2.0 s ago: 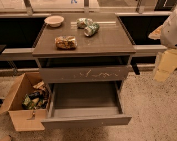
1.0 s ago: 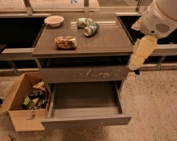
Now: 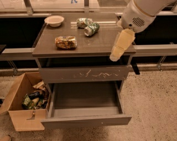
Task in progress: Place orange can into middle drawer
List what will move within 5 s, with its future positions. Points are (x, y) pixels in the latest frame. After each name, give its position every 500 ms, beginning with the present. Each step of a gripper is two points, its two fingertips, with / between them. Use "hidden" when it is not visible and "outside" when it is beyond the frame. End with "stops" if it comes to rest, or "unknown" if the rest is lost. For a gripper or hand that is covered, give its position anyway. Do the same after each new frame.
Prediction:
robot gripper: (113, 59)/(118, 24) (104, 54)/(109, 22) (95, 48)/(100, 20) (90, 47)/(96, 21) (83, 46)/(89, 22) (75, 47)/(81, 24) (68, 49)/(73, 26) (65, 51)/(70, 29) (63, 52)/(67, 31) (62, 50)/(66, 36) (64, 50)/(68, 39)

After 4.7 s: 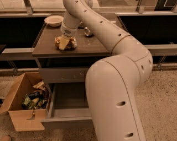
orange can: (66, 43) (70, 44) (74, 46) (75, 50) (79, 62) (85, 79) (87, 86) (88, 89) (89, 94) (89, 99) (89, 102)
robot gripper: (62, 49)/(65, 38) (65, 50)/(70, 40) (69, 51)/(74, 42) (70, 55)/(75, 45) (75, 68)/(79, 57) (81, 85)/(85, 75) (83, 91)/(87, 81) (84, 94)/(88, 84) (85, 98)/(89, 90) (85, 102)/(89, 95) (85, 105)/(89, 98)

